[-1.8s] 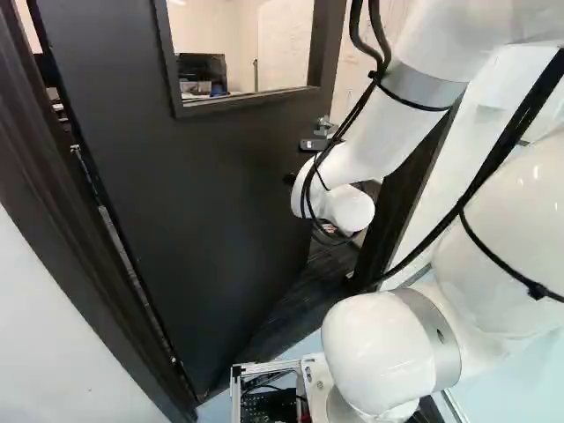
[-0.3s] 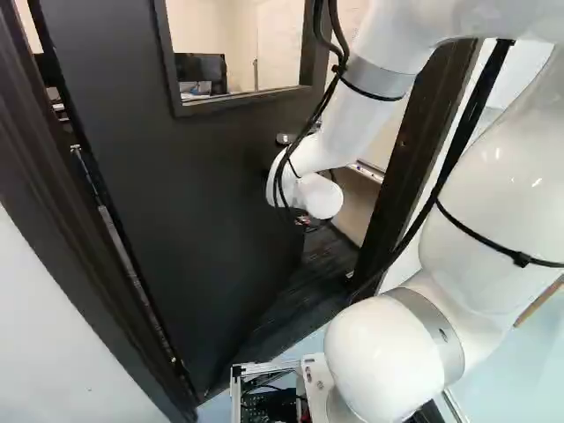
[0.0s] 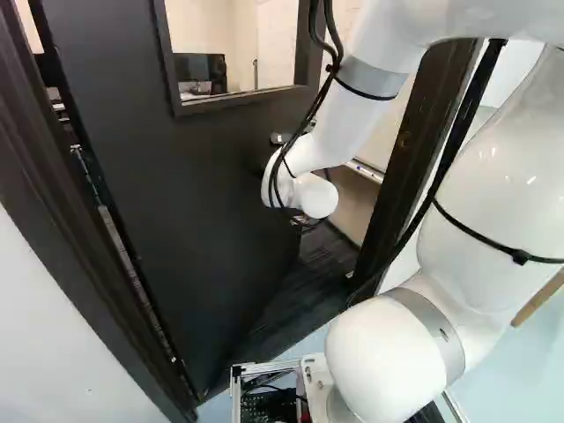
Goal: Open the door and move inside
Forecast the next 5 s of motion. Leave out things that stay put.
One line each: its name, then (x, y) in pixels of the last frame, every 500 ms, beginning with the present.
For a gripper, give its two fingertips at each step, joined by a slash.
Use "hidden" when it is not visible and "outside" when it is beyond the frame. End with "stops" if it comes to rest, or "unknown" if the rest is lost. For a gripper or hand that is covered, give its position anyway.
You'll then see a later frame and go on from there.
dark door with window and lever handle: (200, 163) (196, 162) (190, 161) (185, 161) (180, 160) (174, 160) (168, 160) (161, 160) (154, 160) (148, 160) (142, 160)
robot's right gripper: (265, 170)/(300, 172) (255, 169)/(290, 170) (246, 168)/(281, 168) (238, 166)/(273, 166) (228, 165)/(263, 164) (216, 163)/(251, 160) (204, 161)/(238, 155) (193, 160)/(226, 152) (183, 160)/(216, 150) (174, 159)/(207, 147) (165, 159)/(197, 146)

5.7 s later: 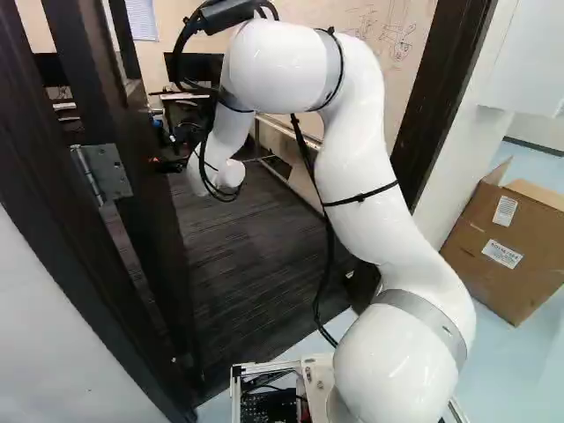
dark door with window and lever handle: (133, 161) (127, 163) (123, 163) (120, 164) stops
robot's right gripper: (154, 160)/(185, 145) (146, 162)/(176, 146) (140, 167)/(170, 149) (135, 167)/(165, 149) (139, 167)/(169, 149) (153, 165)/(182, 148) (161, 164)/(190, 147) (170, 161)/(199, 146) (189, 158)/(218, 145) (216, 158)/(246, 147) (247, 164)/(280, 157)

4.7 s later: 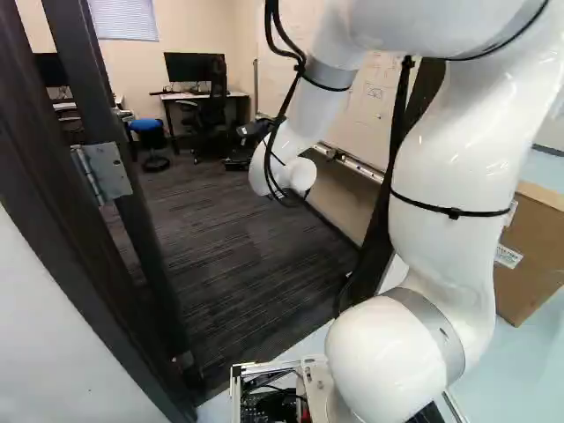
dark door with window and lever handle: (118, 164) (118, 164) (118, 164) (118, 164) (118, 164) (118, 164) (114, 167) (103, 176) (96, 186) (95, 196) (97, 203)
robot's right gripper: (228, 160)/(260, 150) (257, 169)/(291, 162) (277, 180)/(313, 176) (288, 188)/(326, 186) (292, 192)/(330, 190) stops

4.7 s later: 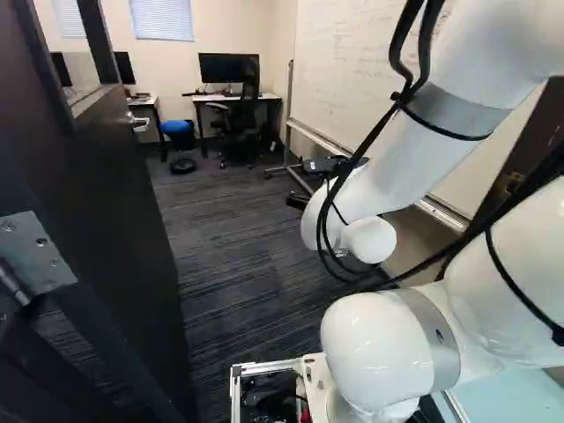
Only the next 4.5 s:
dark door with window and lever handle: (95, 199) (98, 206) (101, 212) (104, 219) (93, 227) (84, 236) (69, 251) (48, 278) (31, 324) (18, 361)

